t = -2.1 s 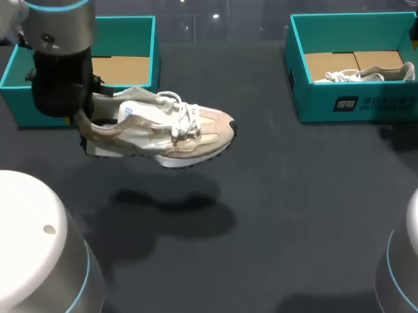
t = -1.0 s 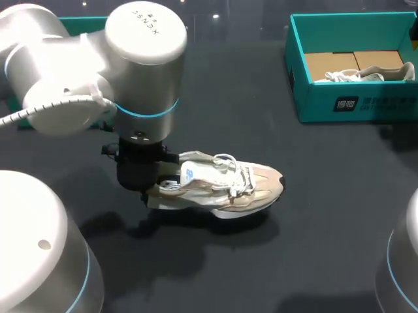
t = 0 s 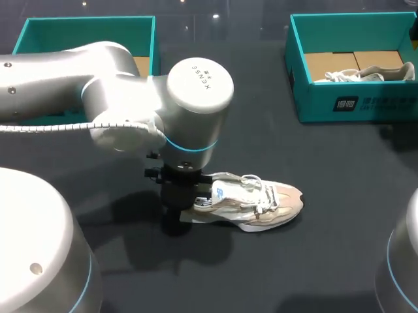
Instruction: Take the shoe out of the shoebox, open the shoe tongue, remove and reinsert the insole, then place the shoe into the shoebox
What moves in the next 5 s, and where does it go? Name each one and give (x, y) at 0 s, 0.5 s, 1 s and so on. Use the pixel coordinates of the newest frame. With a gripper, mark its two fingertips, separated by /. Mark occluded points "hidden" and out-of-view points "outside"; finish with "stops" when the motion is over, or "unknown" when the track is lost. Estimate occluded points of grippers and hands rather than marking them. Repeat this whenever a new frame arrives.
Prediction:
robot's left gripper: (176, 198)/(170, 198) (189, 198)/(164, 197) (192, 175)/(153, 179) (164, 145)/(125, 162) (139, 141)/(101, 165) (111, 141)/(82, 173) (107, 146)/(91, 179) (104, 166)/(96, 196) (104, 174)/(96, 202) (109, 179)/(104, 208) (122, 179)/(120, 208)

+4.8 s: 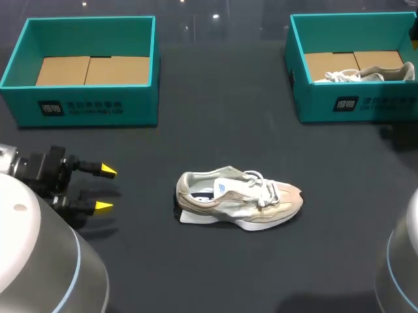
robot's left gripper: (114, 178)/(110, 207) (132, 177)/(130, 206) (132, 177)/(132, 206) (148, 178)/(147, 206) (163, 181)/(163, 210) (174, 183)/(173, 211) (181, 186)/(180, 214) (187, 186)/(186, 214) (194, 189)/(194, 216) (198, 188)/(198, 216) (202, 189)/(202, 216)

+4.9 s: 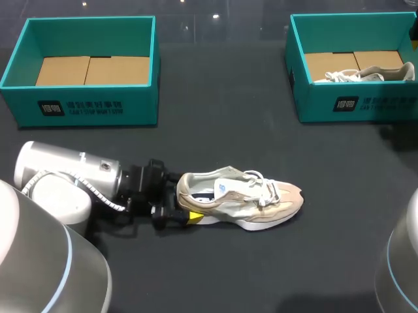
robot's right gripper: (415, 49)/outside (415, 49)/outside (415, 49)/outside (415, 49)/outside (376, 63)/(416, 63) (368, 69)/(410, 69) (326, 102)/(368, 102) (309, 120)/(352, 122) (267, 150)/(309, 148) (242, 153)/(284, 150) (212, 168)/(253, 165)

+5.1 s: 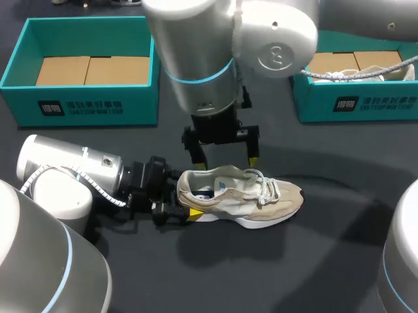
robot's right gripper: (208, 168)/(248, 164) (211, 174)/(248, 167) (208, 186)/(245, 178) (209, 190)/(244, 180) (213, 193)/(246, 181) (222, 197)/(253, 183) (230, 191)/(264, 179) (230, 191)/(255, 186) (243, 186)/(245, 186) (258, 181)/(260, 181) (270, 183)/(272, 183)

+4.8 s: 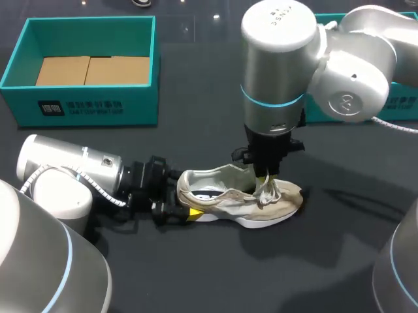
robot's right gripper: (263, 181)/(265, 181) (279, 189)/(281, 189) (288, 195)/(290, 195) (288, 196)/(300, 196) (291, 194)/(315, 194) (297, 180)/(319, 178) (281, 161)/(300, 153) (249, 145)/(254, 139) (229, 151)/(229, 150) (211, 173)/(211, 173) (204, 178)/(204, 178)

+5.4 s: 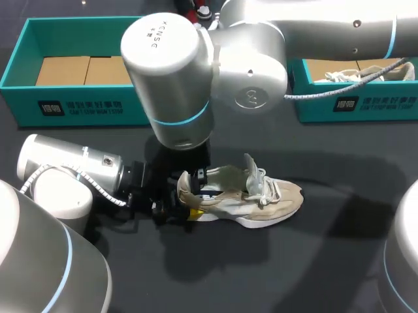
dark navy insole: (238, 202) (238, 202) (238, 202) (238, 202) (238, 202) (238, 202) (238, 201) (239, 200) (239, 198) (237, 194) (232, 191)
robot's right gripper: (202, 185)/(202, 185) (209, 188)/(209, 188) (210, 189)/(210, 189) (217, 198)/(217, 198) (231, 199)/(231, 198) (234, 203)/(234, 192) (234, 209)/(234, 198) (234, 210)/(234, 207) (234, 205)/(234, 202) (239, 199)/(238, 196) (231, 190)/(229, 187)

